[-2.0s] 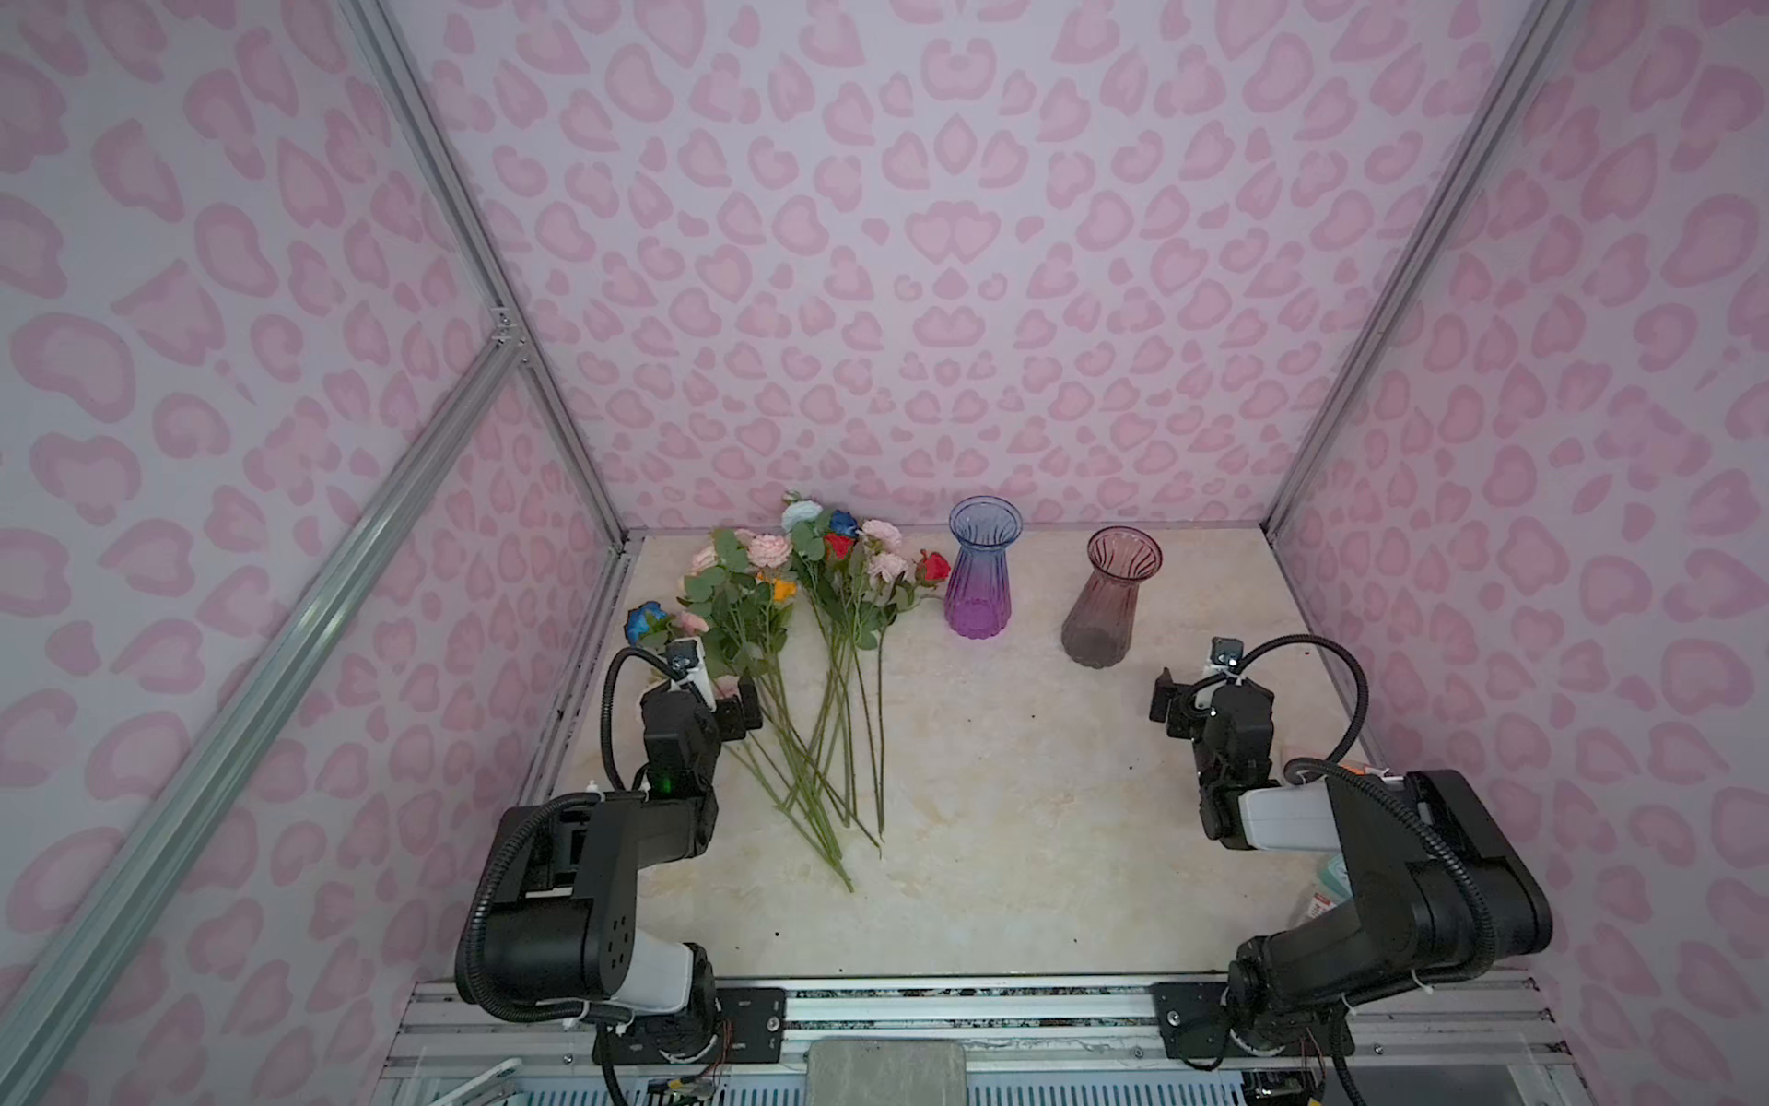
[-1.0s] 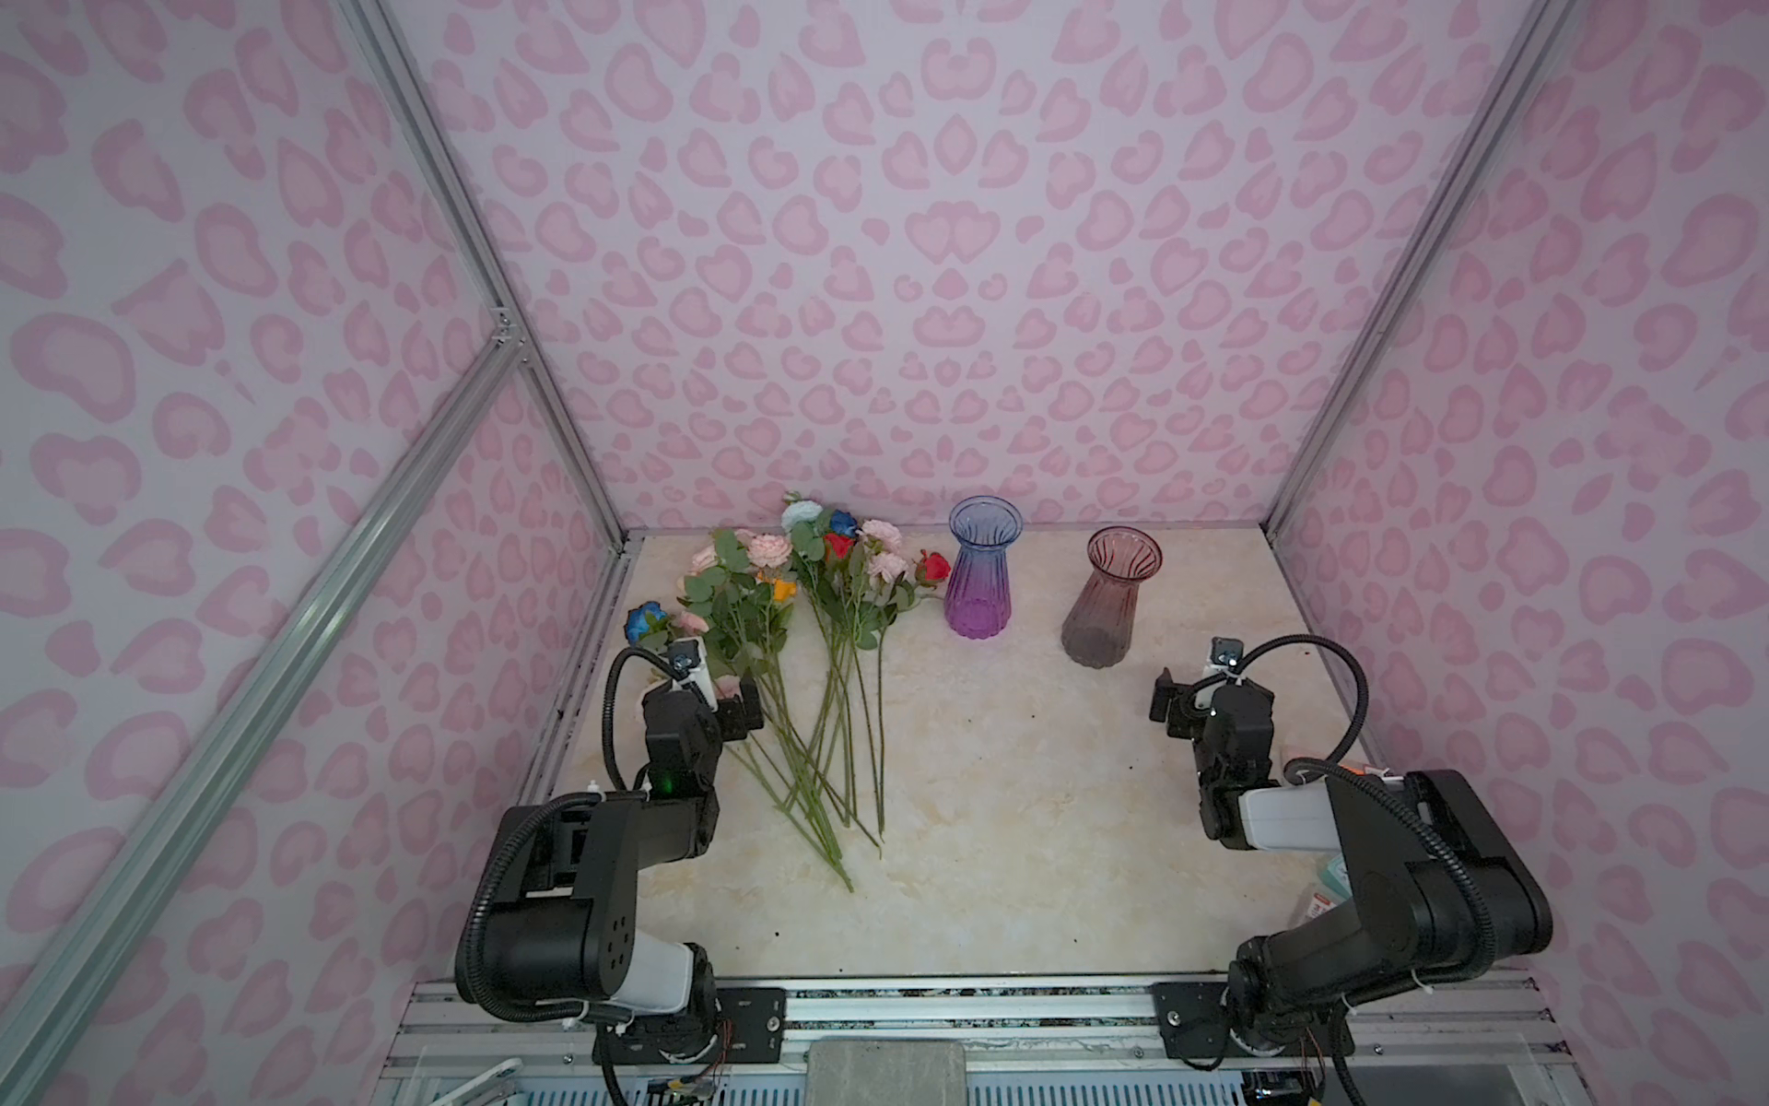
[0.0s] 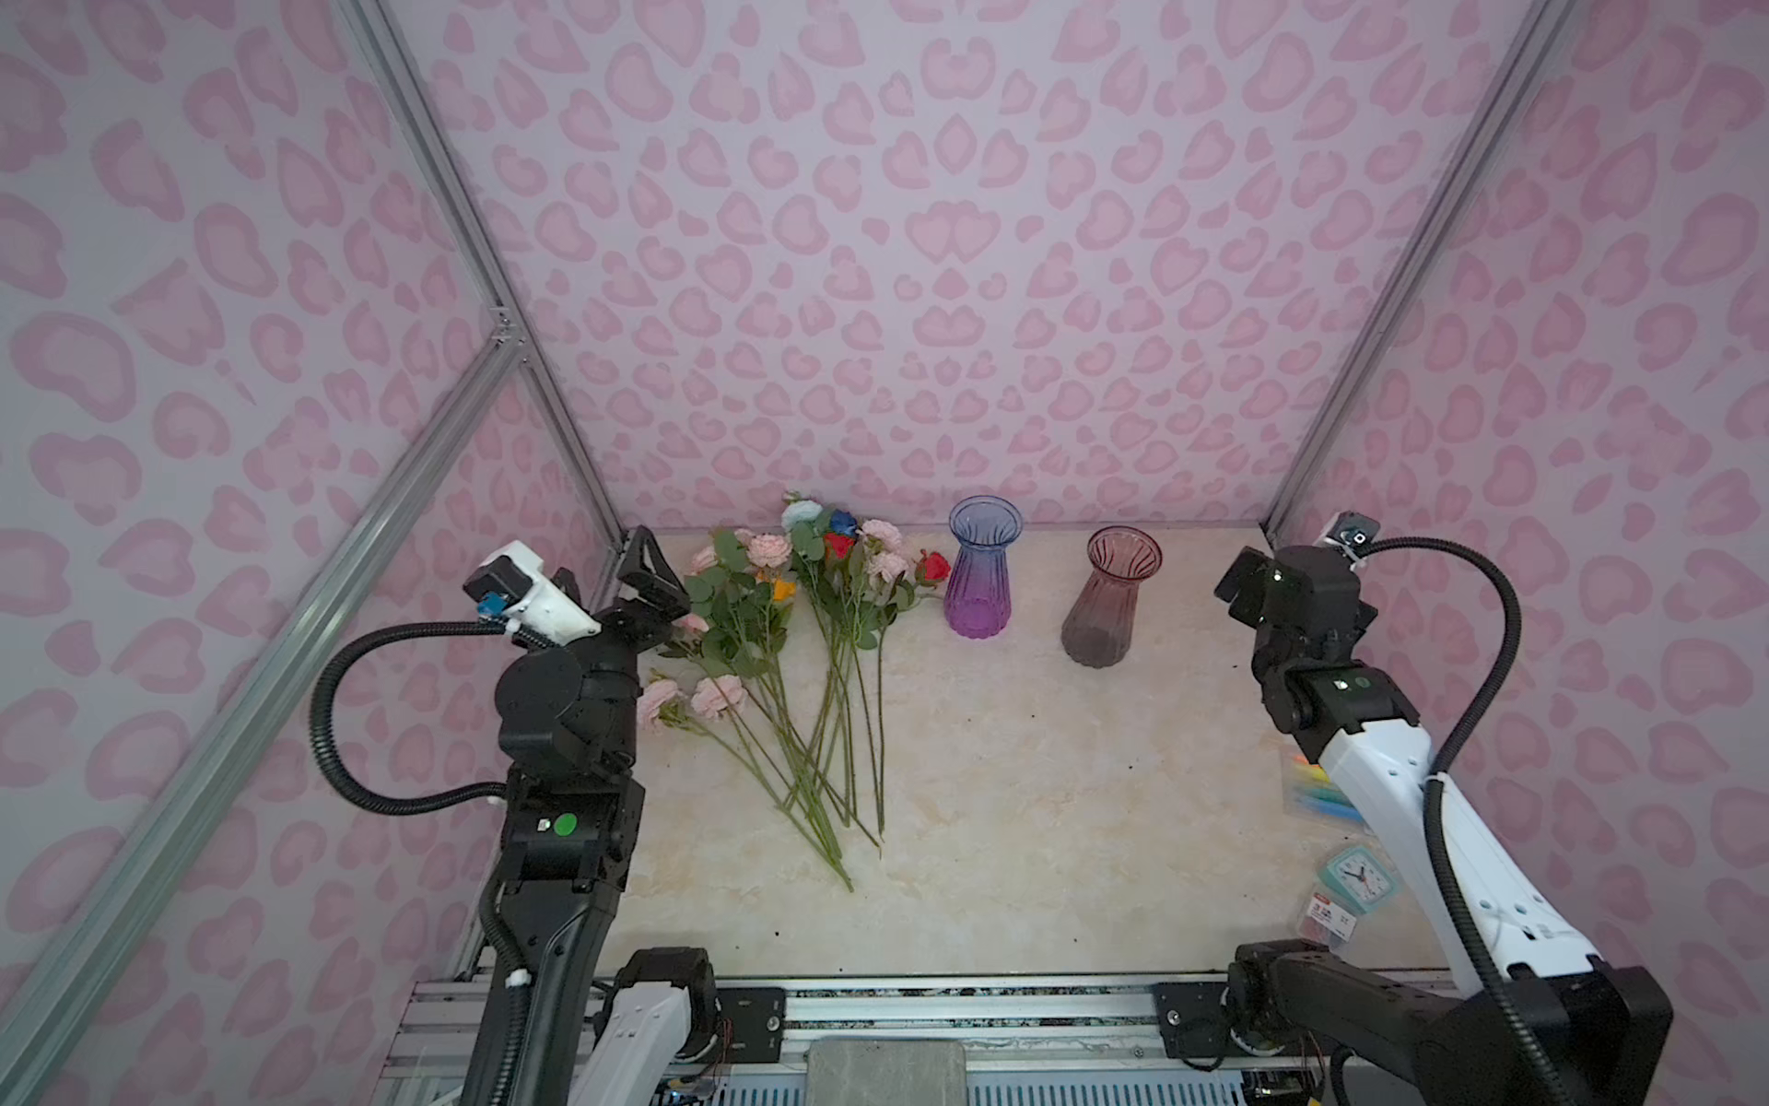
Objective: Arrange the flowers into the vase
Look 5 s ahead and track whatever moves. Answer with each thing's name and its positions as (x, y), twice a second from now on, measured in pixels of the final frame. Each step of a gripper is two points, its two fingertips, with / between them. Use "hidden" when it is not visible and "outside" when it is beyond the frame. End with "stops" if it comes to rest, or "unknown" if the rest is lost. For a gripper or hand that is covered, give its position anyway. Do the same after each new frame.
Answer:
smoky pink glass vase: (1108, 597) (1108, 597) (1106, 596) (1102, 595) (1101, 600) (1079, 632) (1018, 691) (1002, 698) stops
robot's left gripper: (572, 570)/(647, 533) (701, 531)/(734, 507) (829, 581)/(859, 567) (821, 584)/(854, 569) (804, 583)/(834, 567) (805, 585)/(835, 569) (823, 595)/(851, 579) (828, 598)/(857, 583) (855, 628)/(880, 620) (857, 677)/(876, 674) (862, 689)/(865, 688)
robot's right gripper: (1259, 559)/(1337, 597) (1175, 527)/(1224, 541) (1140, 552)/(1173, 558) (1137, 561)/(1151, 565) (1134, 563)/(1139, 565) (1115, 594)/(1120, 596) (1040, 672)/(1044, 672) (1027, 667)/(1045, 669) (1051, 629)/(1074, 629) (1080, 667)/(1101, 665) (1090, 669)/(1111, 668)

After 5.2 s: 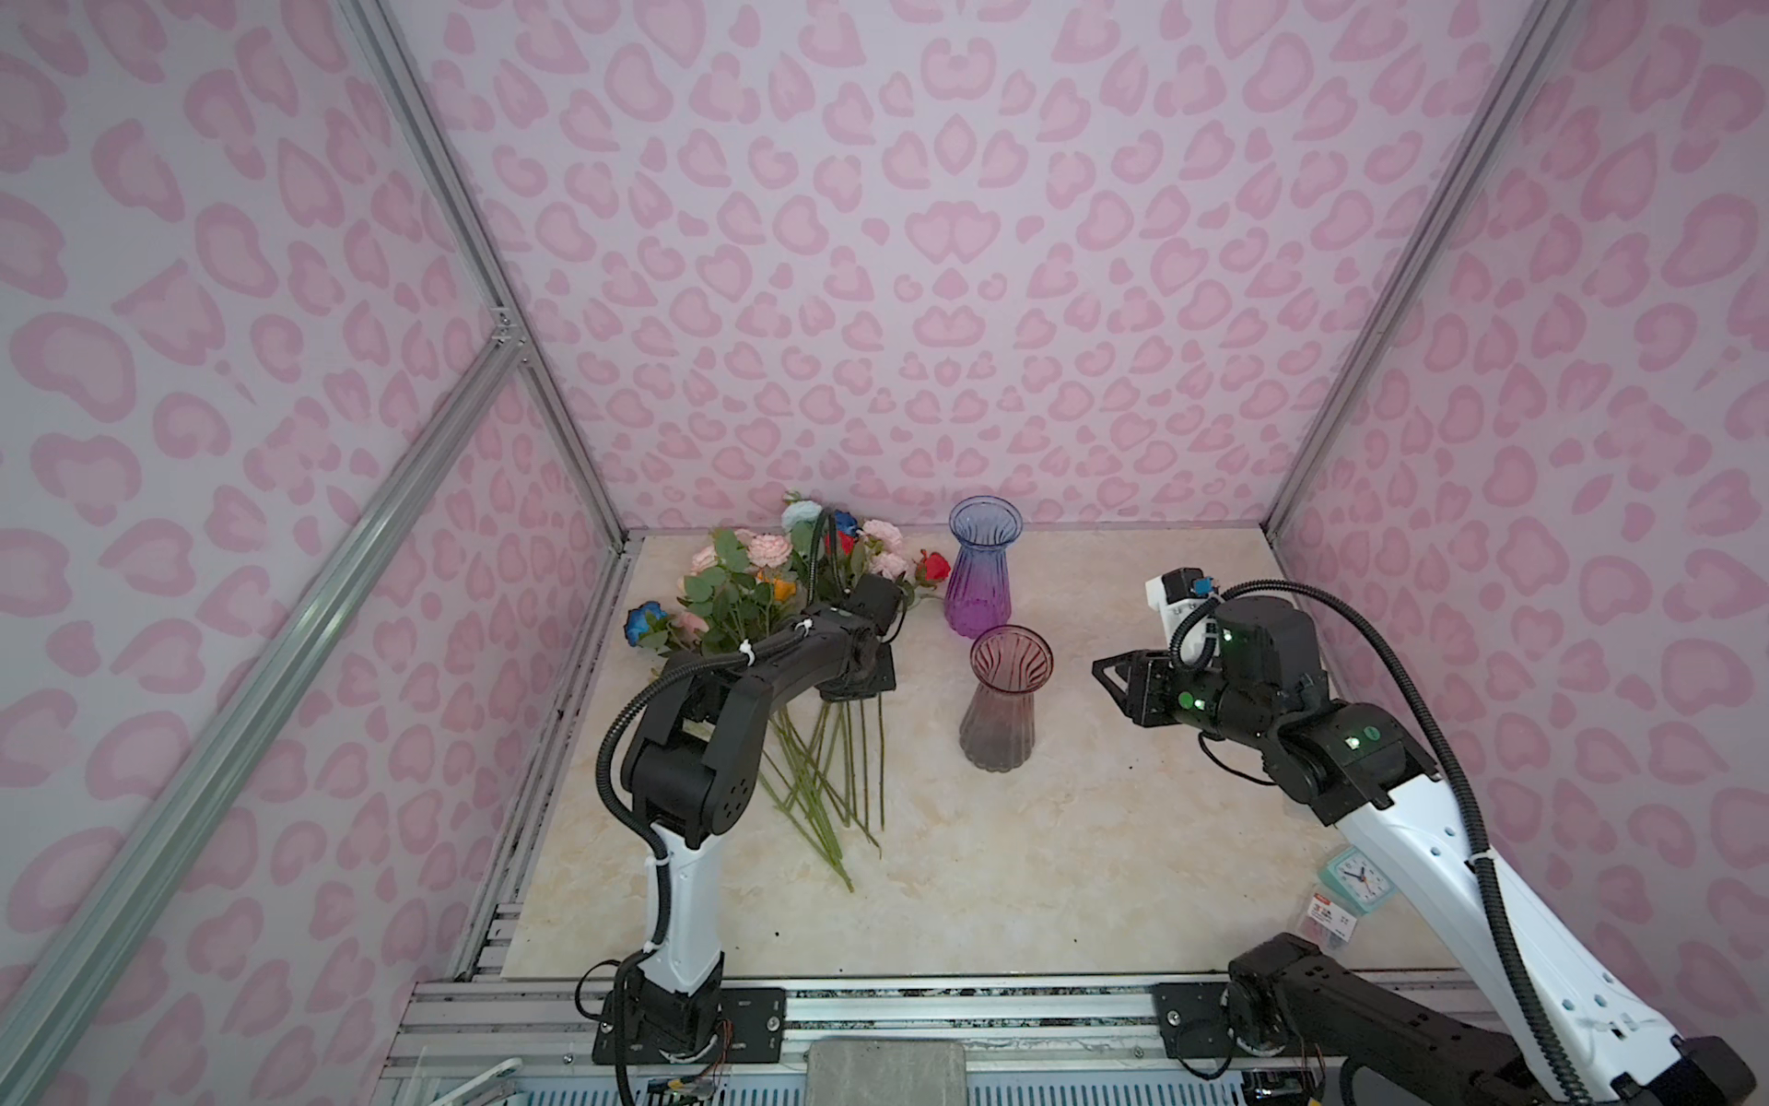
red rose: (854, 636) (832, 520) (920, 509) (970, 502) (1005, 468) (1075, 407) (1088, 418) (1019, 502) (983, 527) stops
robot's left gripper: (862, 685)/(864, 685) (853, 582)/(856, 582) (939, 604)/(942, 605) (961, 623)/(963, 624) (918, 598)/(958, 623) (793, 572)/(856, 576) (786, 571)/(848, 571) (794, 574)/(855, 574) (804, 580)/(864, 579) (816, 606)/(848, 598) (821, 631)/(836, 627)
robot's right gripper: (1095, 667)/(1115, 666) (1097, 649)/(1123, 650) (1035, 609)/(1061, 600) (946, 582)/(962, 573) (956, 561)/(956, 560) (1076, 432)/(1077, 432) (1048, 517)/(1048, 517) (1020, 576)/(1034, 575) (1055, 590)/(1069, 588) (1090, 636)/(1102, 635) (1099, 657)/(1109, 657)

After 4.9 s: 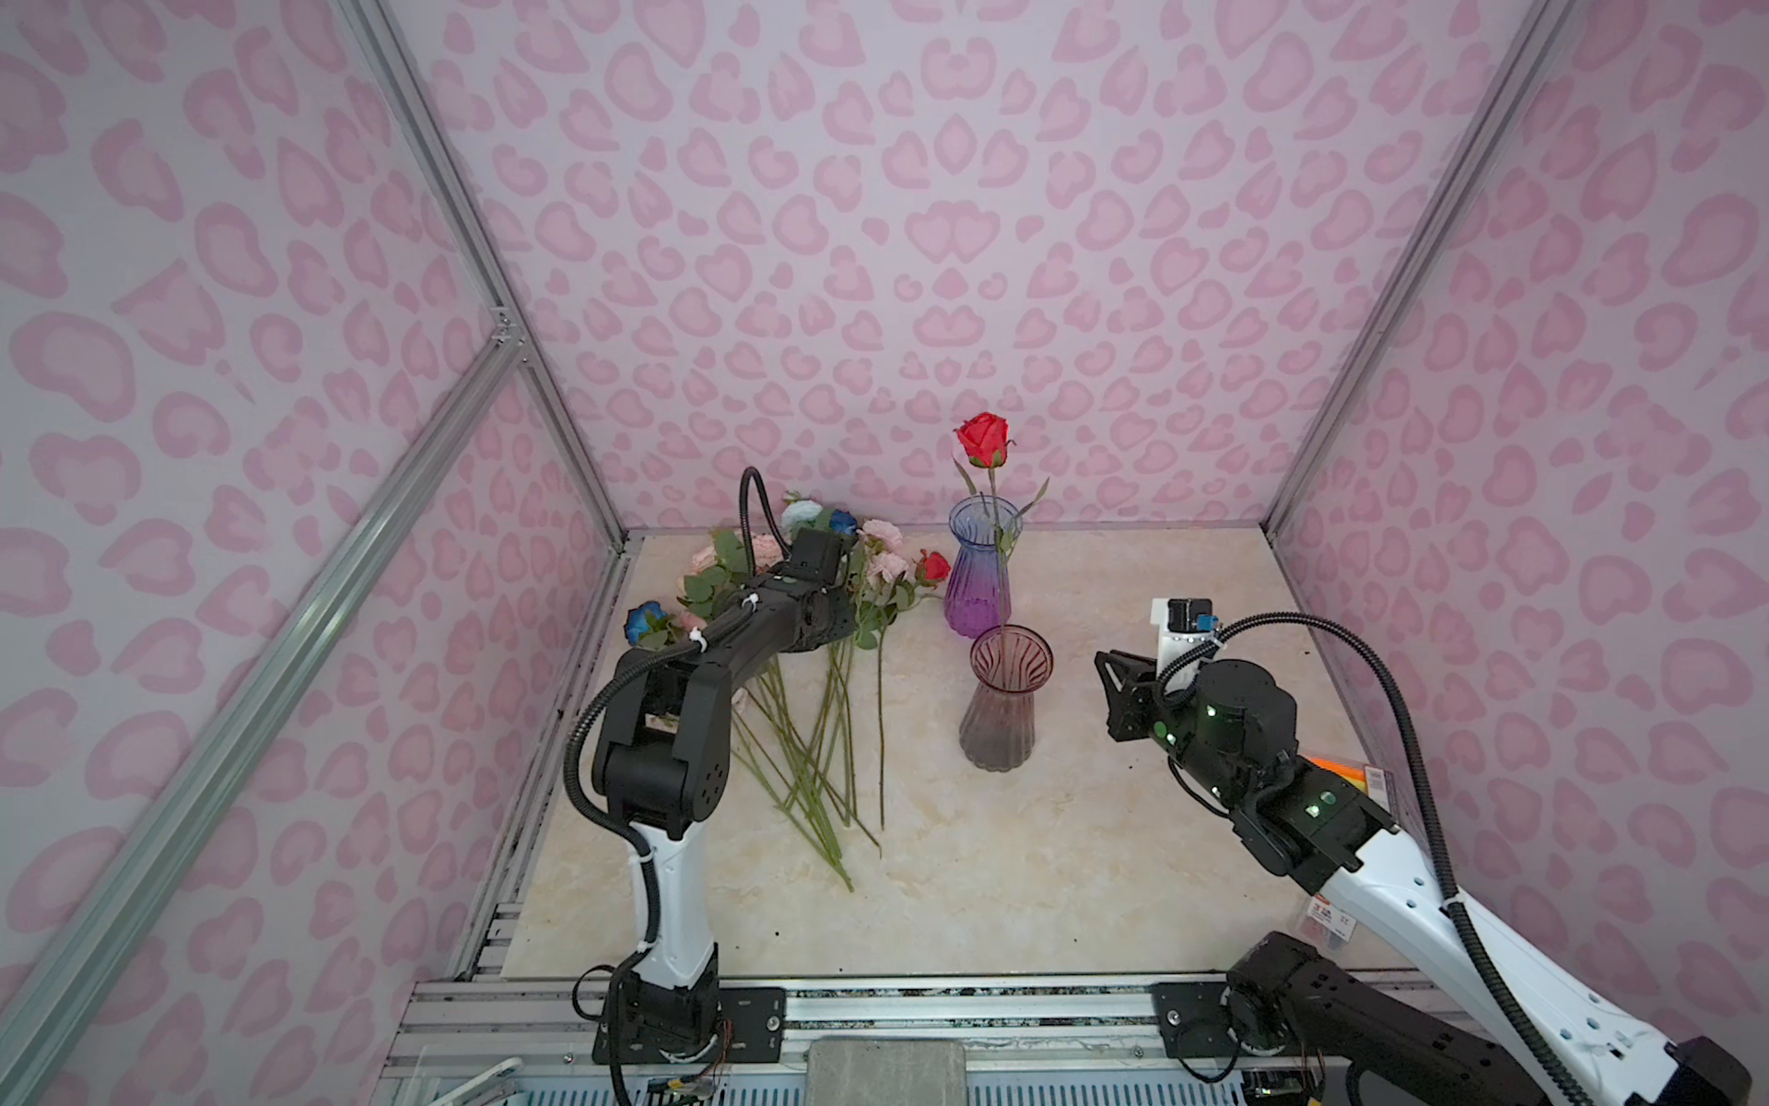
dark blue rose: (840, 625) (840, 625) (840, 625) (840, 622) (843, 622) (843, 622) (843, 622) (866, 584) (901, 528) (936, 471) (946, 458)
pale blue flower stem: (818, 625) (818, 624) (813, 606) (812, 573) (802, 617) stops
robot's left gripper: (818, 629)/(838, 623) (823, 639)/(829, 637) (821, 616)/(823, 615) (815, 594)/(819, 593) (799, 571)/(807, 570) (833, 620)/(851, 619) (858, 641)/(859, 641) (844, 585)/(846, 585) (858, 576)/(860, 576) (922, 601)/(924, 602) (934, 614)/(936, 616)
robot's right gripper: (1098, 657)/(1109, 656) (1105, 660)/(1115, 660) (1100, 661)/(1110, 661) (1099, 657)/(1107, 657) (1095, 654)/(1103, 654) (1096, 659)/(1106, 658) (1093, 660)/(1104, 660) (1098, 656)/(1110, 655) (1096, 627)/(1121, 623) (1001, 608)/(1027, 582) (924, 571)/(937, 559)

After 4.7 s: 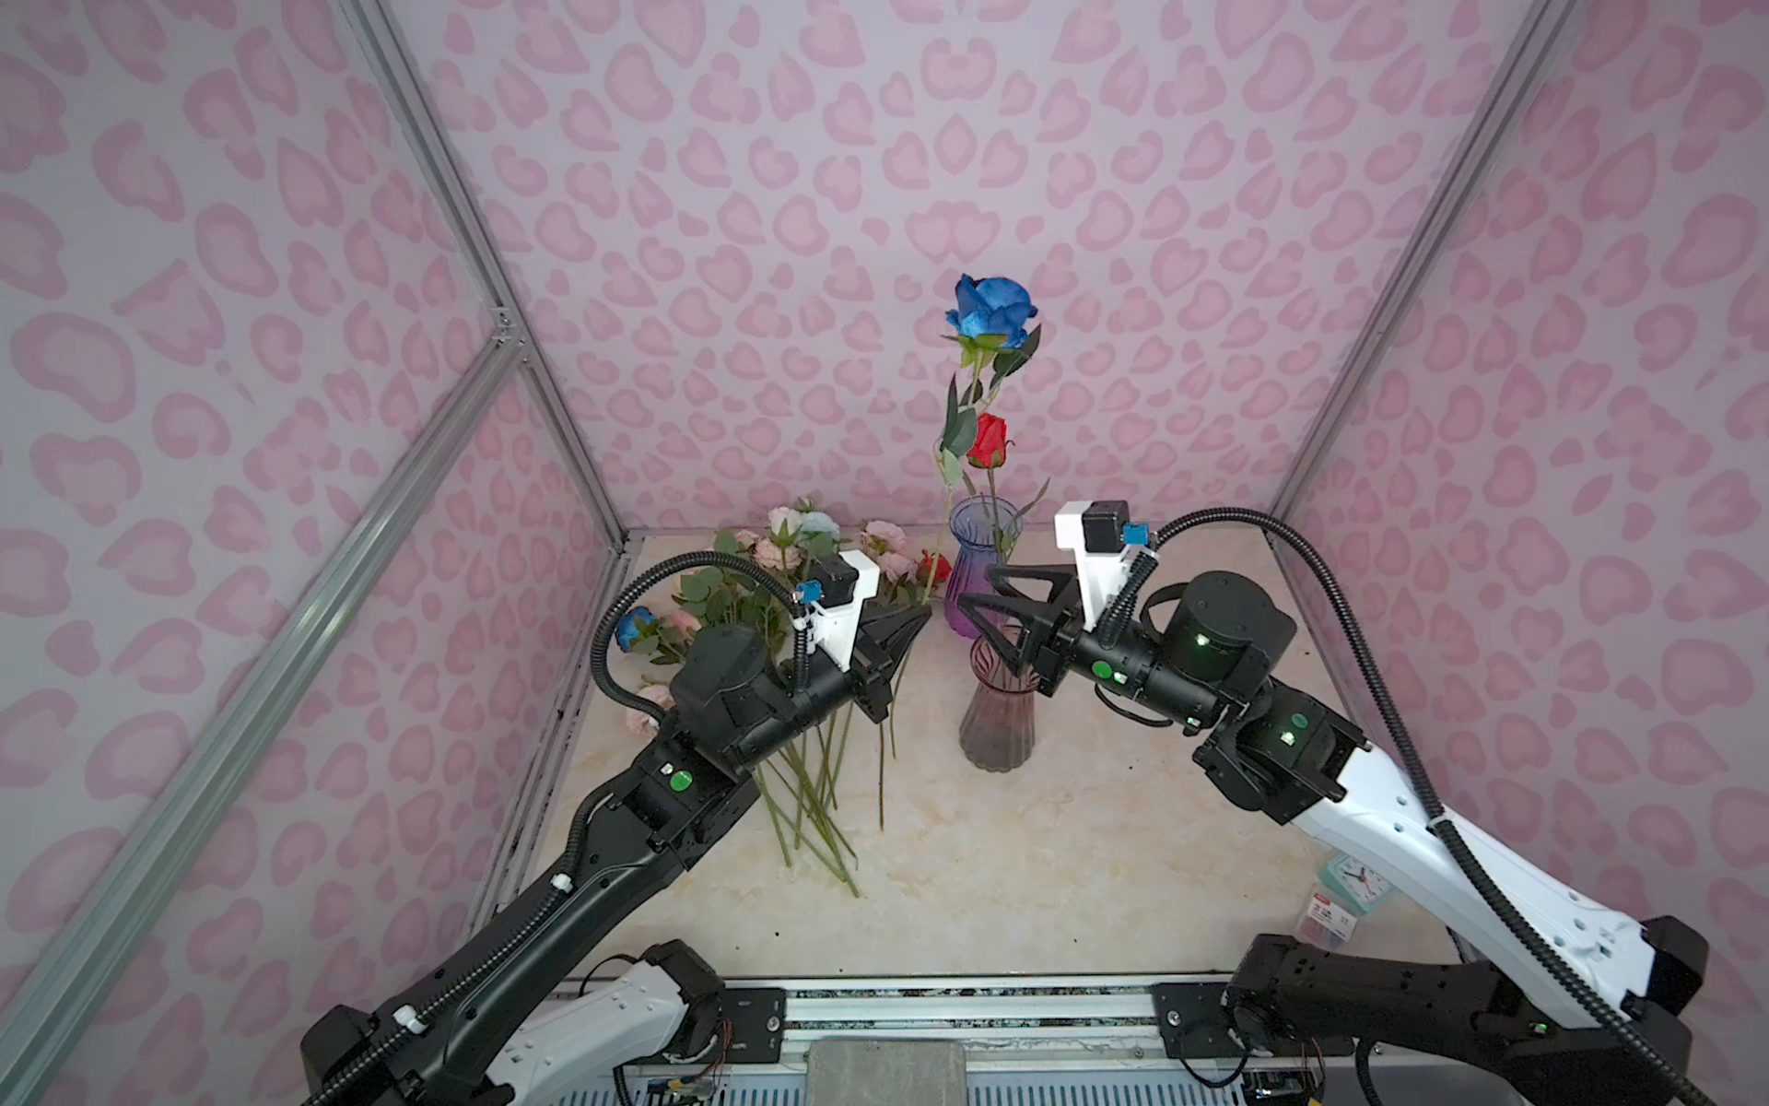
dark blue rose: (956, 456) (941, 458) (1017, 390) (1197, 282) (1147, 387) (1097, 442) (1047, 498) (1027, 507) stops
robot's left gripper: (928, 609)/(930, 611) (932, 614)/(934, 616) (853, 574)/(911, 600) (753, 566)/(821, 561) (758, 571)/(823, 564) (764, 573)/(827, 566) (769, 573)/(831, 566) (776, 576)/(836, 567) (778, 615)/(810, 606) (794, 693)/(813, 689) (805, 716)/(810, 715)
robot's right gripper: (961, 597)/(985, 573) (919, 558)/(920, 558) (945, 526)/(945, 526) (1097, 423)/(1098, 423) (1082, 491)/(1083, 491) (1045, 567)/(1048, 567) (1030, 593)/(1042, 593) (1050, 594)/(1063, 594) (1078, 621)/(1090, 620) (1091, 632)/(1102, 633) (1094, 636)/(1104, 636)

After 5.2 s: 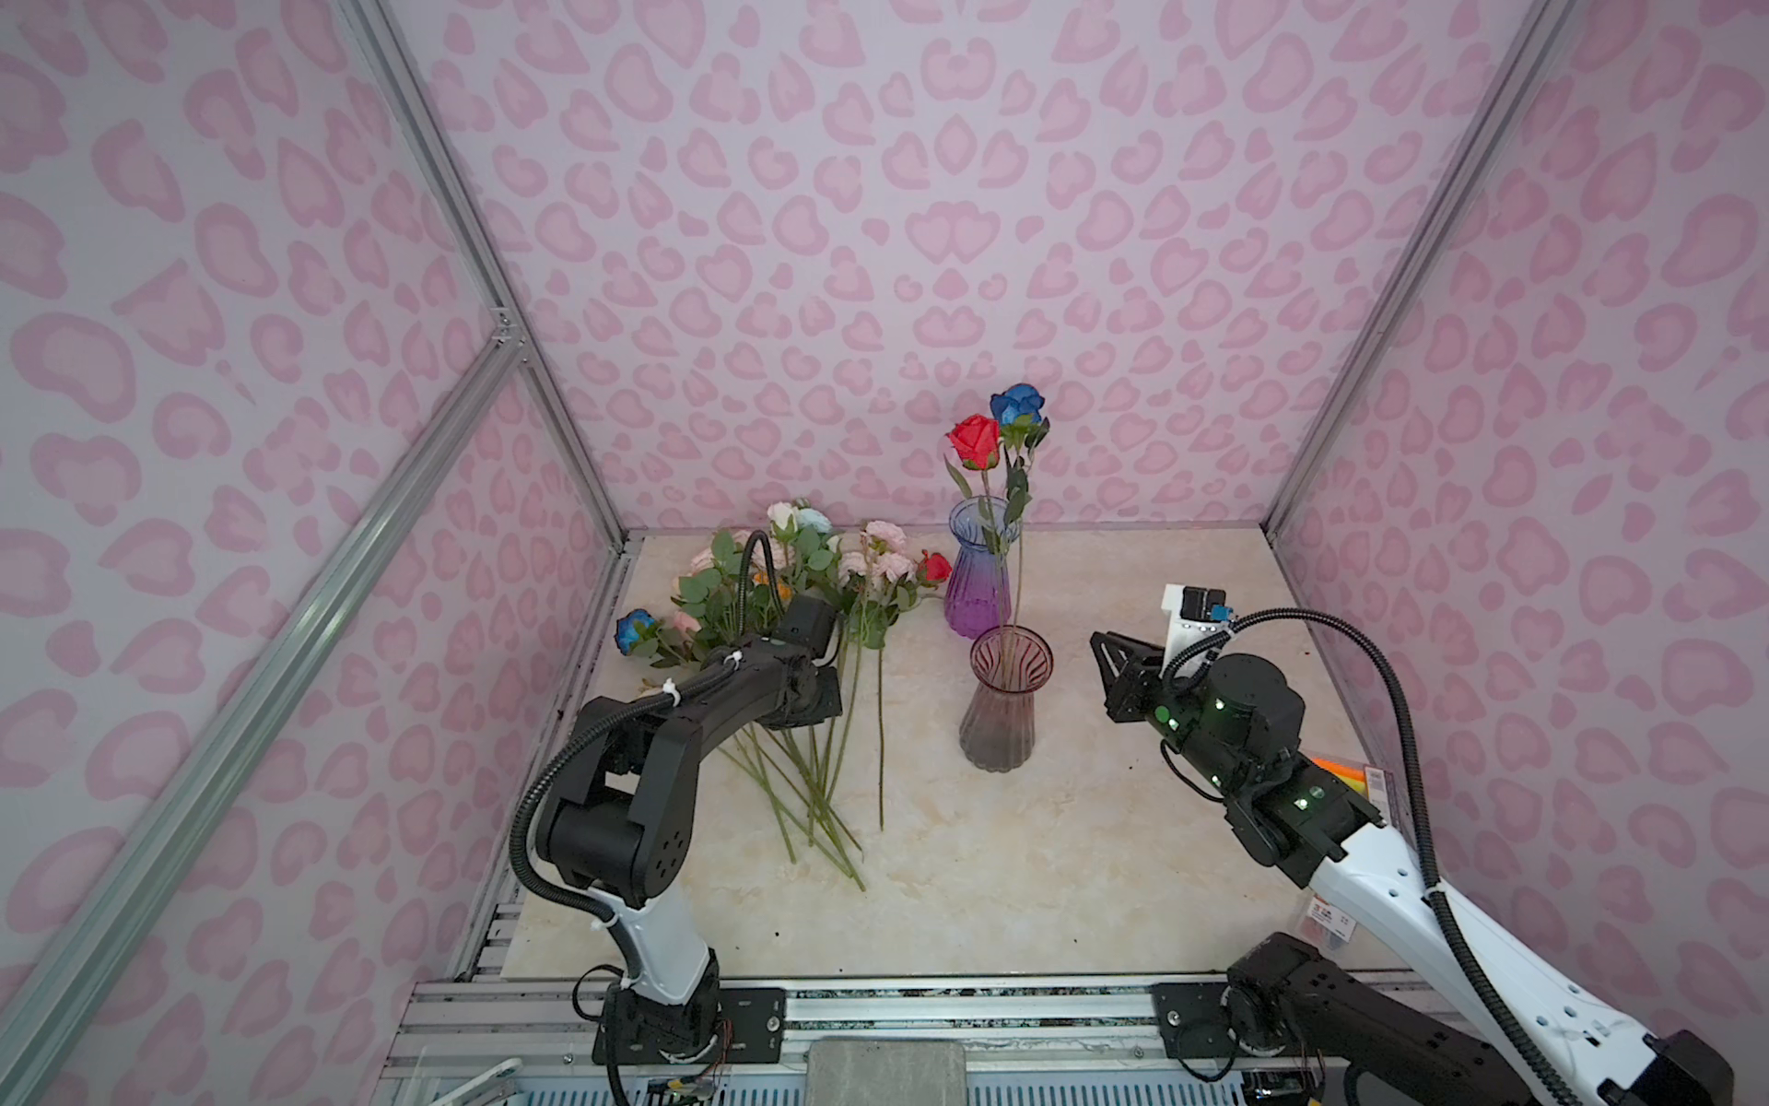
pale blue flower stem: (802, 619) (810, 614) (810, 622) (810, 622) (818, 611) (813, 526) (825, 381) (1004, 373) (1052, 402) (1007, 372) (1056, 310)
robot's left gripper: (810, 710)/(813, 709) (807, 699)/(824, 696) (811, 709)/(823, 708) (813, 725)/(823, 724) (818, 699)/(821, 699) (821, 627)/(824, 626) (843, 561)/(846, 562) (933, 616)/(936, 618) (960, 648)/(963, 650) (949, 639)/(963, 654) (849, 592)/(901, 607)
robot's right gripper: (1094, 636)/(1104, 637) (1096, 634)/(1106, 634) (1095, 634)/(1106, 634) (1093, 636)/(1103, 637) (1099, 635)/(1109, 636) (1105, 633)/(1115, 634) (1108, 618)/(1123, 617) (1058, 588)/(1084, 573) (972, 545)/(994, 530) (959, 528)/(960, 527) (1007, 486)/(1009, 485)

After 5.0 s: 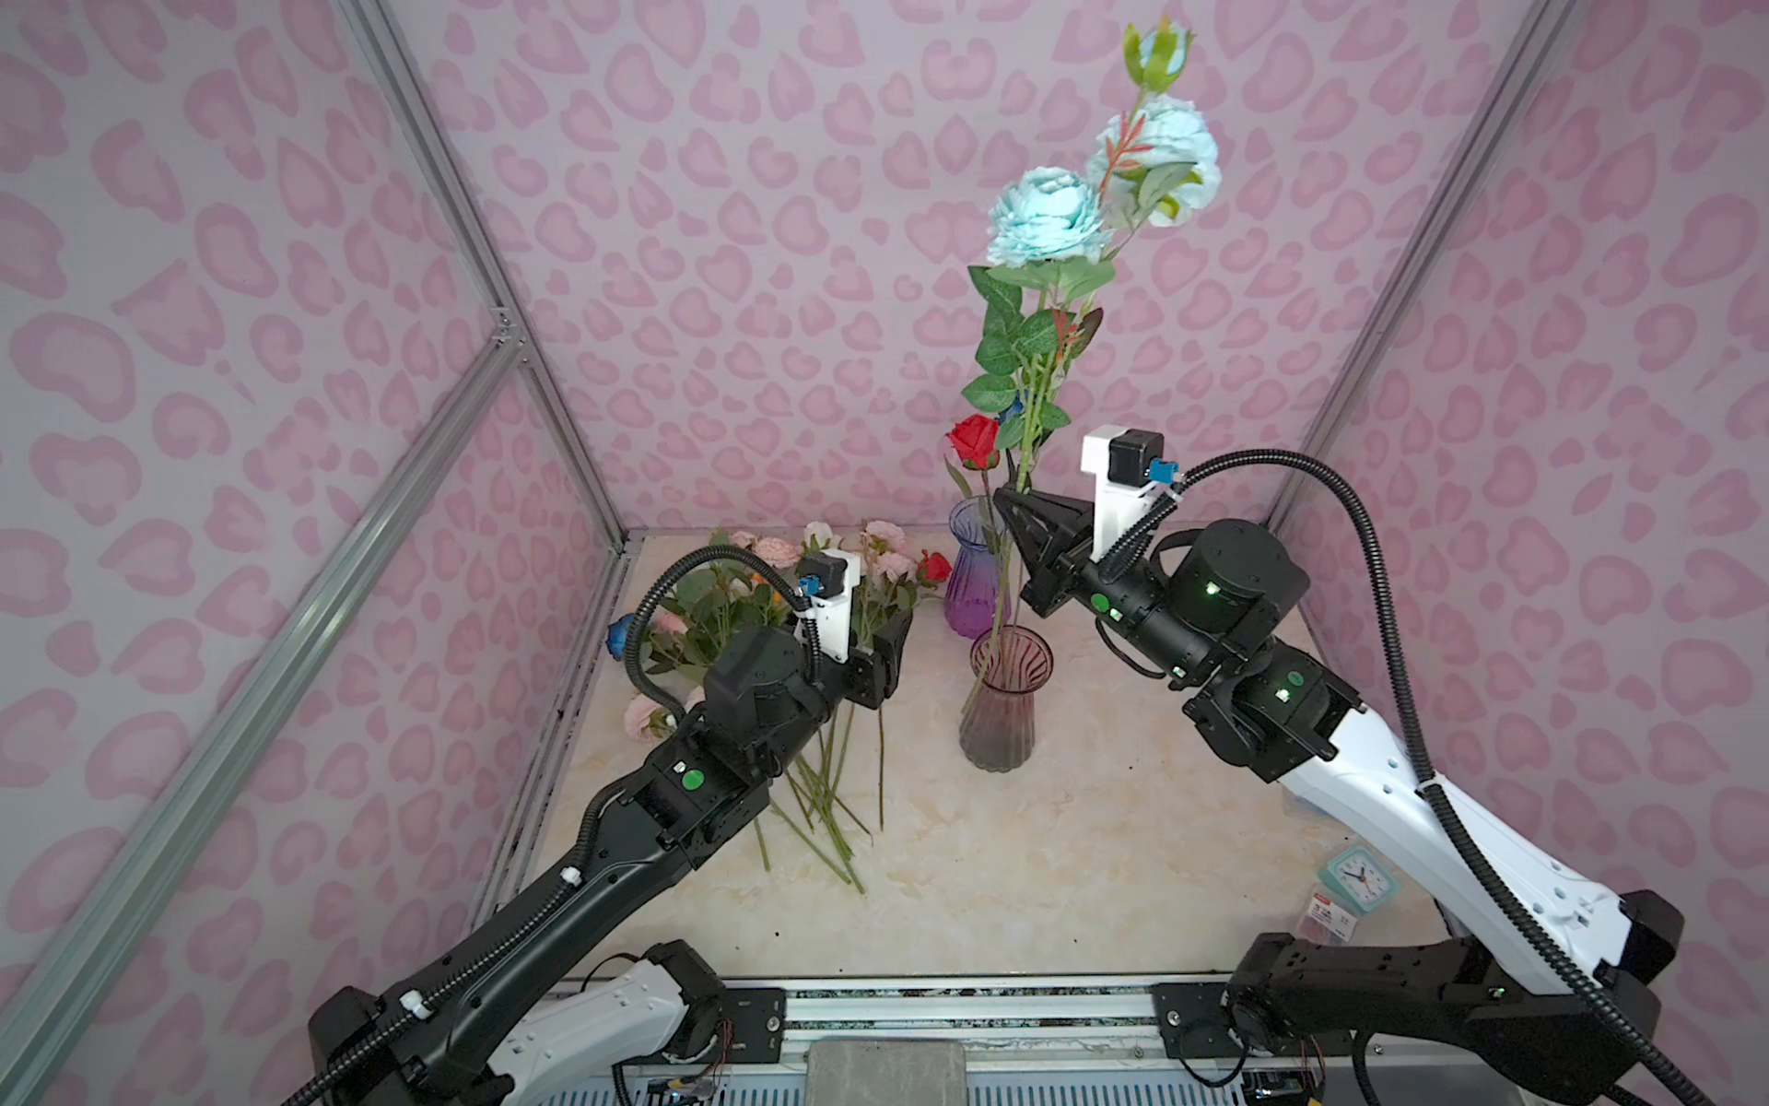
pale blue flower stem: (1053, 310) (1102, 320) (1108, 366) (1053, 465) stops
white rose: (815, 641) (815, 641) (815, 641) (815, 641) (815, 641) (815, 641) (815, 641) (815, 641) (814, 640) (832, 615) (865, 576)
robot's left gripper: (857, 594)/(908, 612) (807, 586)/(861, 590) (807, 588)/(861, 592) (808, 591)/(862, 594) (812, 592)/(865, 595) (812, 594)/(865, 597) (793, 597)/(840, 592) (796, 645)/(824, 637) (812, 661)/(822, 659) (802, 580)/(805, 580) (830, 557)/(832, 557)
robot's right gripper: (1000, 492)/(1002, 491) (1096, 425)/(1098, 425) (1041, 533)/(1043, 533) (1020, 579)/(1025, 579) (1023, 594)/(1032, 592) (1035, 594)/(1045, 593) (1071, 601)/(1083, 600) (1104, 631)/(1118, 630) (1126, 645)/(1140, 645) (1126, 642)/(1140, 642) (1118, 619)/(1137, 618)

